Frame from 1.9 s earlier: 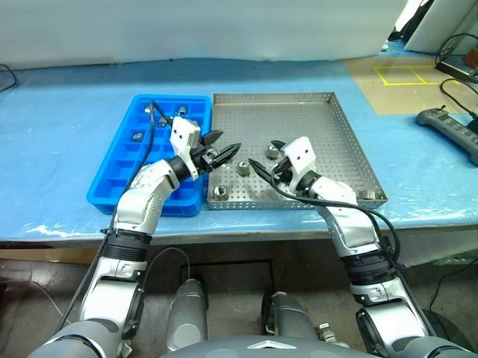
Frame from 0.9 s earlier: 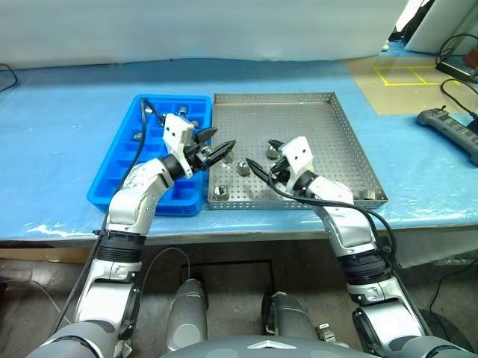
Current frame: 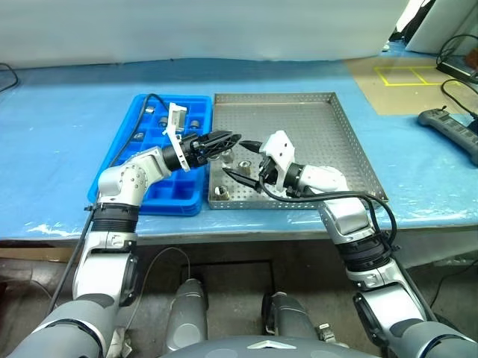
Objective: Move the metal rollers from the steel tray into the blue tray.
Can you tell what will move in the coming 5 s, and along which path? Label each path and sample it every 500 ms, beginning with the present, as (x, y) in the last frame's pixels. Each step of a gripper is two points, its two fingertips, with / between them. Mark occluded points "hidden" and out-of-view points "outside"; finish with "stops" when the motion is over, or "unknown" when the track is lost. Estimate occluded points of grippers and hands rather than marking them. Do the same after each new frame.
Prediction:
metal roller: (214, 154) (235, 151) (235, 152) (229, 153) (230, 156) (233, 156) (234, 156) (236, 155) (237, 153) (238, 154) (247, 159)
left gripper: (232, 132)/(241, 135) (255, 132)/(264, 133) (254, 134)/(261, 130) (251, 138)/(255, 129) (251, 143)/(254, 132) (253, 145)/(259, 133) (254, 144)/(260, 131) (255, 143)/(262, 130) (256, 141)/(263, 129) (248, 134)/(254, 122) (221, 115)/(223, 109)
right gripper: (239, 143)/(222, 168) (243, 147)/(227, 177) (243, 145)/(229, 175) (246, 143)/(234, 173) (248, 136)/(237, 170) (250, 132)/(238, 167) (247, 136)/(235, 166) (245, 141)/(232, 166) (243, 144)/(232, 161) (243, 144)/(234, 162) (248, 149)/(242, 166)

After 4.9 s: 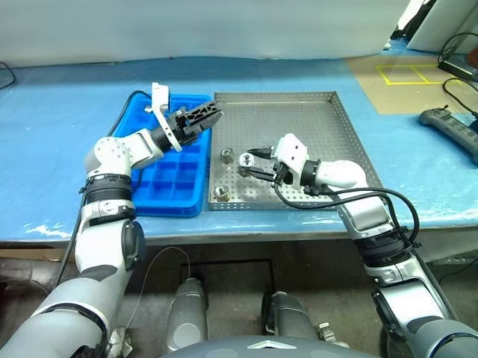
metal roller: (246, 161) (247, 151) (247, 139) (248, 139) (252, 138) (250, 138) (249, 139) (244, 139) (243, 139) (241, 162) (239, 178)
left gripper: (223, 113)/(222, 102) (210, 122)/(226, 135) (222, 133)/(234, 154) (228, 132)/(238, 144) (235, 133)/(243, 136) (252, 139)/(258, 130) (250, 136)/(255, 126) (246, 137)/(250, 128) (244, 136)/(247, 127) (236, 139)/(240, 131) (238, 149)/(243, 149)
right gripper: (247, 151)/(242, 169) (250, 142)/(240, 155) (252, 132)/(241, 143) (253, 131)/(242, 143) (255, 130)/(244, 142) (254, 130)/(243, 143) (252, 131)/(241, 143) (247, 132)/(236, 145) (247, 132)/(235, 144) (252, 130)/(241, 141) (253, 135)/(243, 146)

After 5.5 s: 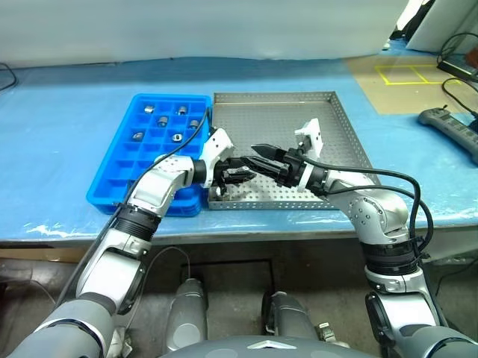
metal roller: (237, 177) (236, 178) (237, 178) (240, 175) (242, 172) (235, 167) (231, 157) (243, 148) (243, 151) stops
metal roller: (245, 167) (244, 167) (243, 166) (247, 165) (249, 163) (244, 157) (244, 146) (258, 133) (257, 138) (258, 139) (258, 142)
left gripper: (249, 160)/(256, 175) (242, 165)/(249, 177) (238, 171)/(245, 182) (238, 173)/(242, 183) (238, 171)/(239, 179) (232, 166)/(233, 175) (229, 158)/(232, 168) (242, 150)/(246, 160) (242, 153)/(246, 163) stops
right gripper: (251, 146)/(240, 157) (255, 149)/(244, 159) (258, 151)/(246, 160) (260, 152)/(247, 162) (259, 152)/(246, 162) (261, 139)/(250, 148) (263, 130)/(254, 139) (261, 140)/(253, 147) (263, 135)/(257, 138) (260, 135)/(250, 137) (258, 134)/(249, 135)

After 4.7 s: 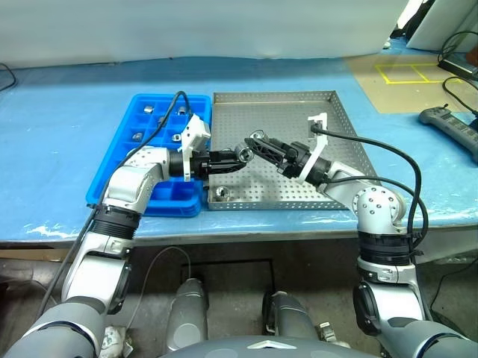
metal roller: (244, 153) (246, 154) (246, 155) (247, 156) (245, 174) (237, 197) (237, 197) (237, 196) (236, 196) (235, 196) (244, 191)
metal roller: (258, 139) (258, 144) (260, 146) (261, 148) (259, 171) (251, 193) (251, 193) (251, 191) (249, 190) (247, 189) (257, 182)
metal roller: (222, 193) (222, 193) (222, 193) (222, 193) (222, 193) (223, 192) (224, 192) (223, 192) (221, 193) (220, 193) (237, 192)
left gripper: (243, 154)/(246, 165) (244, 156)/(247, 166) (243, 157)/(247, 167) (242, 158)/(246, 167) (244, 159)/(247, 166) (240, 159)/(242, 165) (233, 159)/(236, 166) (234, 161)/(237, 168) (235, 163)/(238, 170) (236, 165)/(239, 171) (238, 161)/(241, 166)
right gripper: (258, 136)/(245, 139) (258, 133)/(251, 133) (259, 133)/(252, 133) (260, 132)/(254, 133) (263, 134)/(257, 134) (260, 152)/(254, 162) (250, 171)/(247, 197) (244, 164)/(244, 191) (246, 173)/(247, 194) (248, 181)/(249, 197) (259, 178)/(257, 190)

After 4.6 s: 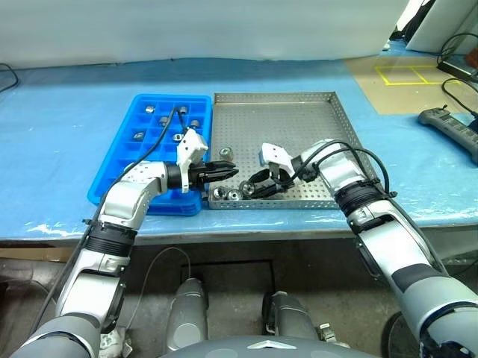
metal roller: (234, 196) (246, 190) (259, 183) (259, 170) (250, 135) (249, 122) (252, 121) (249, 120) (249, 120) (249, 119) (242, 122)
metal roller: (247, 188) (260, 181) (272, 174) (274, 162) (272, 129) (273, 112) (276, 108) (273, 107) (272, 108) (272, 109) (274, 112)
metal roller: (220, 193) (242, 192) (264, 190) (268, 181) (254, 152) (257, 139) (264, 136) (262, 132) (262, 132) (261, 131) (252, 134)
left gripper: (236, 165)/(239, 171) (239, 160)/(242, 165) (242, 154)/(245, 159) (243, 151)/(246, 156) (243, 152)/(245, 157) (243, 152)/(247, 159) (248, 141)/(257, 151) (258, 128)/(272, 136) (260, 129)/(272, 135) (262, 130)/(271, 135) (255, 134)/(263, 138)
right gripper: (249, 181)/(249, 196) (262, 177)/(259, 188) (275, 174)/(268, 180) (277, 164)/(267, 167) (273, 132)/(266, 135) (275, 116)/(267, 119) (278, 112)/(270, 116) (276, 112)/(267, 115) stops

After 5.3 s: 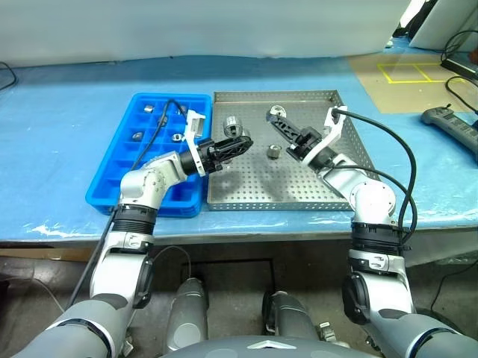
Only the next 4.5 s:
metal roller: (233, 126) (233, 154) (235, 153) (237, 152) (238, 152) (239, 151) (240, 152) (244, 154) (246, 150) (281, 141)
metal roller: (277, 114) (272, 152) (302, 166) (297, 166) (293, 166) (293, 166) hidden hidden hidden (293, 166)
metal roller: (242, 138) (236, 163) (238, 162) (241, 161) (241, 161) (242, 160) (243, 162) (247, 167) stops
left gripper: (246, 138)/(253, 142) (240, 162)/(245, 166) (241, 162)/(246, 166) (244, 161)/(250, 166) (245, 162)/(250, 166) (246, 161)/(251, 166) (247, 163)/(253, 168) (251, 170)/(256, 175) stops
right gripper: (276, 115)/(267, 117) (271, 153)/(264, 154) (302, 169)/(294, 170) (303, 169)/(289, 174) (312, 146)/(297, 158) (269, 138)/(258, 153) (247, 141)/(235, 156) (237, 147)/(229, 157) (237, 144)/(230, 150) (273, 135)/(266, 137)

